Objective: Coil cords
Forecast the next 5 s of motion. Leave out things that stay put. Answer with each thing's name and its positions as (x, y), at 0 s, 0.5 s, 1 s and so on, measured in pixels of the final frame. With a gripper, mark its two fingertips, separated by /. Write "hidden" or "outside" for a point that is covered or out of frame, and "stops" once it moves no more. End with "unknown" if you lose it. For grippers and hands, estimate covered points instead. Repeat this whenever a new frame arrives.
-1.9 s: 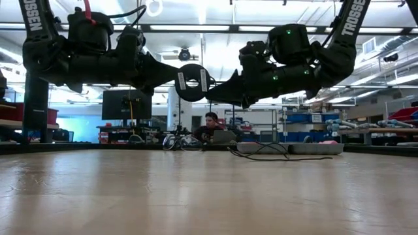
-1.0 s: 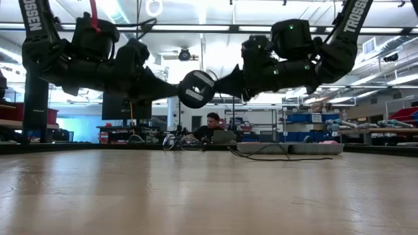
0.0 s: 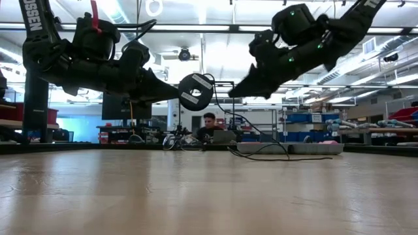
black spool with white labels: (195, 92) (195, 94) (195, 93) (196, 89) (198, 84) (197, 84) (196, 84) (198, 82) (200, 80) (199, 78) (198, 76)
robot's left gripper: (183, 94)/(183, 94) (183, 96)/(183, 96) (182, 96)/(182, 96) (183, 91)/(183, 91) (188, 89)/(188, 89) (181, 89)/(181, 89) (184, 86)/(184, 86) (184, 85)/(184, 85) (189, 81)/(189, 81) (189, 80)/(189, 79) (189, 78)/(189, 76)
robot's right gripper: (227, 94)/(228, 94) (246, 95)/(246, 95) (215, 88)/(217, 91) (212, 85)/(214, 88) (213, 88)/(214, 89) (216, 90)/(217, 92) (214, 86)/(215, 87) (213, 82)/(213, 84) (212, 80)/(212, 80) (211, 78)/(211, 78) (210, 75)/(210, 75)

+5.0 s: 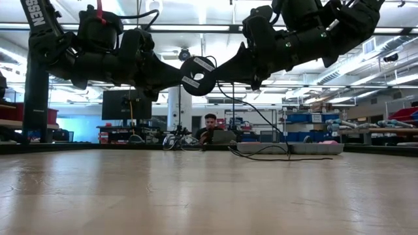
black spool with white labels: (198, 76) (199, 81) (189, 91) (184, 95) (189, 89) (194, 87) (194, 87) (196, 83) (202, 78) (206, 90) (199, 106)
thin black cord: (261, 133) (261, 134) (259, 139) (257, 141) (258, 139) (259, 138) (259, 138) (259, 138) (255, 138) (241, 142) (230, 142)
robot's left gripper: (189, 78)/(189, 76) (188, 81)/(188, 80) (178, 91)/(178, 91) (173, 93)/(173, 93) (178, 86)/(178, 86) (183, 85)/(183, 85) (183, 85)/(183, 85) (183, 85)/(183, 85) (186, 70)/(186, 70) (198, 90)/(198, 90) (195, 107)/(195, 107)
robot's right gripper: (210, 75)/(210, 75) (213, 81)/(214, 82) (252, 93)/(253, 93) (273, 101)/(273, 101) (277, 102)/(277, 102) (268, 97)/(268, 97) (235, 109)/(239, 112) (237, 115)/(237, 115) (233, 122)/(233, 122) (192, 107)/(192, 107) (217, 99)/(217, 99)

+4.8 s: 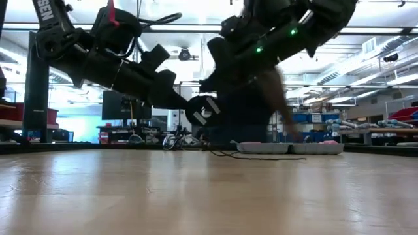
black spool with white labels: (202, 112) (195, 97) (187, 83) (184, 72) (185, 70) (188, 68) (195, 81) (197, 103) (192, 117) (190, 119) (192, 115)
thin black cord: (231, 144) (229, 140) (228, 137) (227, 135) (227, 134) (225, 136) (211, 139) (206, 142) (211, 143) stops
robot's left gripper: (192, 108)/(192, 108) (186, 90)/(186, 90) (170, 80)/(170, 80) (172, 72)/(172, 72) (174, 72)/(174, 72) (174, 74)/(174, 74) (186, 82)/(186, 82) (186, 103)/(186, 103) (184, 110)/(184, 110) (180, 113)/(180, 113) (182, 108)/(182, 108)
robot's right gripper: (200, 89)/(200, 89) (233, 117)/(235, 116) (267, 115)/(269, 116) (253, 114)/(257, 116) (220, 116)/(227, 116) (218, 116)/(219, 116) (185, 104)/(185, 104) (181, 88)/(181, 88) (211, 98)/(213, 98) (221, 108)/(223, 107) (198, 127)/(202, 128)

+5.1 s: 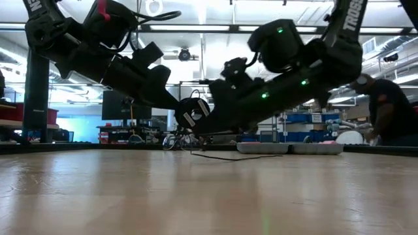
black spool with white labels: (192, 114) (194, 109) (194, 111) (193, 113) (201, 100) (203, 93) (196, 110) (189, 126) (191, 123) (198, 107) (201, 98)
thin black cord: (212, 142) (214, 140) (214, 141) (214, 142) (245, 137) (235, 143) (229, 139) (216, 152) (216, 152) (226, 149) (230, 147)
robot's left gripper: (182, 108)/(182, 108) (185, 104)/(185, 104) (188, 97)/(188, 97) (183, 107)/(183, 107) (186, 104)/(186, 104) (193, 89)/(193, 89) (186, 105)/(186, 105) (178, 119)/(178, 119) (180, 117)/(180, 117) (188, 100)/(188, 100) (190, 95)/(190, 95)
robot's right gripper: (195, 131)/(199, 132) (192, 141)/(196, 142) (193, 141)/(193, 141) (187, 104)/(187, 104) (233, 103)/(233, 103) (193, 122)/(193, 122) (184, 96)/(184, 96) (189, 96)/(189, 96) (256, 98)/(256, 98) (240, 127)/(240, 127) (203, 147)/(210, 148)

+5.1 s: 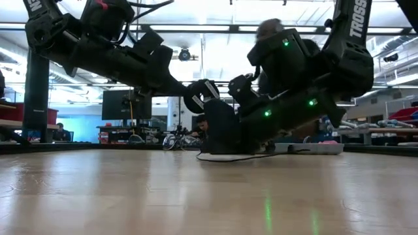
black spool with white labels: (201, 97) (203, 91) (206, 87) (204, 87) (205, 81) (205, 79) (204, 83) (206, 78) (206, 77) (206, 76) (207, 74)
thin black cord: (231, 146) (229, 145) (226, 145) (221, 145) (213, 143) (192, 137) (193, 140) (198, 139) (200, 139) (203, 138) (204, 137)
robot's left gripper: (191, 93)/(191, 93) (192, 87)/(192, 87) (192, 84)/(192, 84) (192, 85)/(192, 85) (194, 78)/(194, 78) (194, 77)/(194, 77) (193, 80)/(193, 80) (194, 76)/(194, 76) (194, 78)/(194, 78) (194, 76)/(194, 76) (195, 73)/(195, 73)
robot's right gripper: (202, 149)/(210, 151) (200, 151)/(206, 153) (195, 150)/(200, 153) (190, 151)/(194, 153) (189, 148)/(193, 150) (186, 141)/(190, 143) (219, 130)/(221, 131) (220, 137)/(221, 137) (209, 139)/(213, 139) (220, 135)/(225, 135) (222, 141)/(226, 141)

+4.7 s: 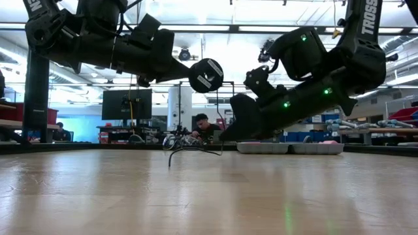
black spool with white labels: (206, 76) (207, 72) (207, 69) (208, 68) (207, 70) (207, 71) (206, 74) (206, 74) (206, 72) (208, 67) (208, 67)
thin black cord: (204, 138) (204, 136) (205, 134) (206, 134) (210, 135) (213, 136) stops
robot's left gripper: (195, 74)/(195, 74) (195, 72)/(195, 72) (196, 66)/(196, 66) (196, 66)/(196, 66) (198, 64)/(198, 64) (196, 70)/(196, 70) (194, 75)/(194, 75) (195, 72)/(195, 72) (195, 70)/(195, 70) (197, 65)/(197, 65) (197, 66)/(197, 66)
robot's right gripper: (220, 138)/(224, 138) (223, 143)/(227, 143) (221, 141)/(222, 142) (217, 139)/(220, 141) (219, 141)/(221, 142) (224, 152)/(226, 152) (230, 148)/(232, 148) (238, 144)/(239, 145) (228, 146)/(233, 148) (224, 141)/(229, 143) (227, 145)/(230, 146)

